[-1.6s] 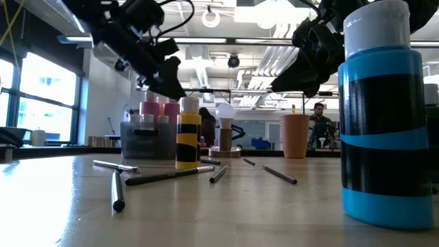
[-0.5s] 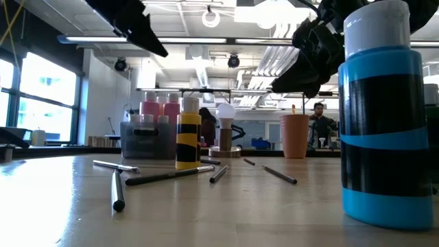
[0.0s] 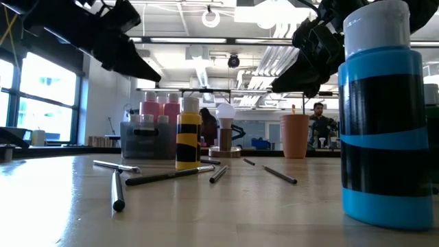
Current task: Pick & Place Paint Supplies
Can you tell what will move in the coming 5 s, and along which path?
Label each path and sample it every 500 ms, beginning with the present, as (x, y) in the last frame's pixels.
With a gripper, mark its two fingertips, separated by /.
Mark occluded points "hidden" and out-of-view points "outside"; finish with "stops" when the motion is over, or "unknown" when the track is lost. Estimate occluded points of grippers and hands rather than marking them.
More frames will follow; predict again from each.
robot's left gripper: (162, 79)/(162, 79) (157, 64)/(142, 56) (157, 64)/(142, 56) (157, 67)/(143, 60) (158, 52)/(160, 52) (154, 49)/(157, 49) (156, 50)/(156, 48) (157, 55)/(154, 51) (144, 74)/(145, 74) (140, 90)/(140, 90) (149, 100)/(149, 100)
robot's right gripper: (273, 86)/(273, 90) (273, 86)/(273, 90) (273, 86)/(273, 90) (273, 86)/(273, 90) (270, 80)/(270, 84) (267, 75)/(267, 79) (265, 31)/(262, 38) (265, 31)/(262, 37) (265, 34)/(263, 40) (263, 43)/(262, 49) (264, 46)/(263, 51)

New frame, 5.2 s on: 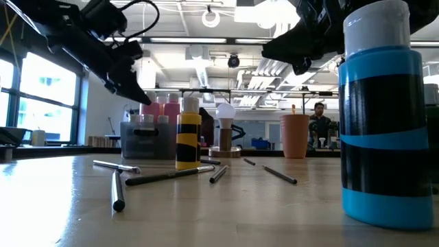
robot's left gripper: (151, 104)/(151, 104) (147, 107)/(147, 107) (146, 111)/(146, 111) (153, 114)/(153, 114) (149, 114)/(149, 114) (149, 108)/(149, 108) (158, 95)/(158, 95) (148, 95)/(148, 95) (153, 110)/(153, 110) (156, 115)/(156, 115) (157, 115)/(157, 115)
robot's right gripper: (264, 50)/(263, 55) (264, 53)/(263, 58) (264, 53)/(263, 58) (264, 53)/(263, 58) (264, 53)/(263, 58) (264, 53)/(263, 58) (265, 58)/(264, 62) stops

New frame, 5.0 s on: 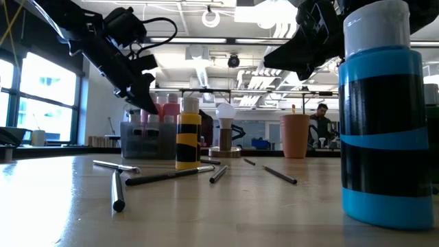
robot's left gripper: (157, 115)/(157, 115) (160, 103)/(160, 103) (152, 108)/(152, 108) (151, 114)/(151, 114) (149, 113)/(149, 113) (156, 111)/(156, 111) (166, 101)/(166, 101) (175, 103)/(175, 103) (174, 111)/(174, 111) (175, 110)/(175, 110) (180, 97)/(180, 97)

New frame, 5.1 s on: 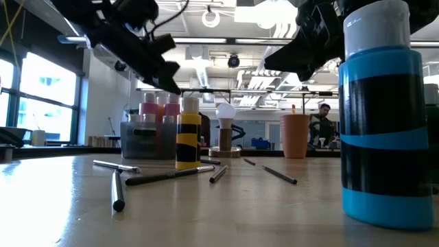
robot's left gripper: (181, 91)/(181, 91) (176, 71)/(176, 71) (166, 86)/(166, 86) (156, 111)/(156, 111) (151, 118)/(151, 118) (150, 119)/(150, 119) (148, 118)/(148, 118) (169, 84)/(169, 84) (153, 76)/(153, 76) (168, 86)/(162, 83) (164, 76)/(145, 68)

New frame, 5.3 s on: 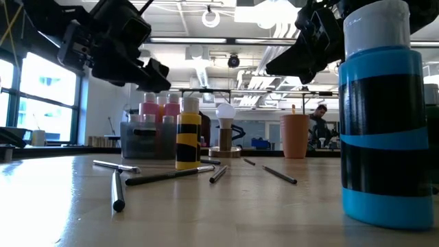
robot's left gripper: (170, 86)/(149, 79) (185, 98)/(170, 90) (194, 103)/(180, 93) (206, 112)/(192, 104) (202, 120)/(188, 112) (203, 118)/(190, 109) (207, 112)/(195, 102) (207, 113)/(194, 104) (206, 113)/(193, 103) (204, 113)/(195, 106) (204, 113)/(196, 106)

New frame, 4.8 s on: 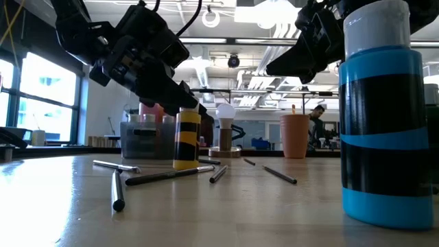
yellow paint bottle with black stripes: (187, 133) (187, 133) (187, 133) (185, 124) (181, 108) (177, 95) (172, 94) (168, 100) (170, 123) (171, 129) (169, 134)
robot's left gripper: (204, 113)/(196, 106) (204, 113)/(196, 106) (204, 113)/(196, 107) (203, 114)/(196, 108) (195, 92)/(187, 87) (189, 74)/(189, 71) (178, 80)/(182, 79) (175, 87)/(179, 88) (178, 111)/(183, 112) stops

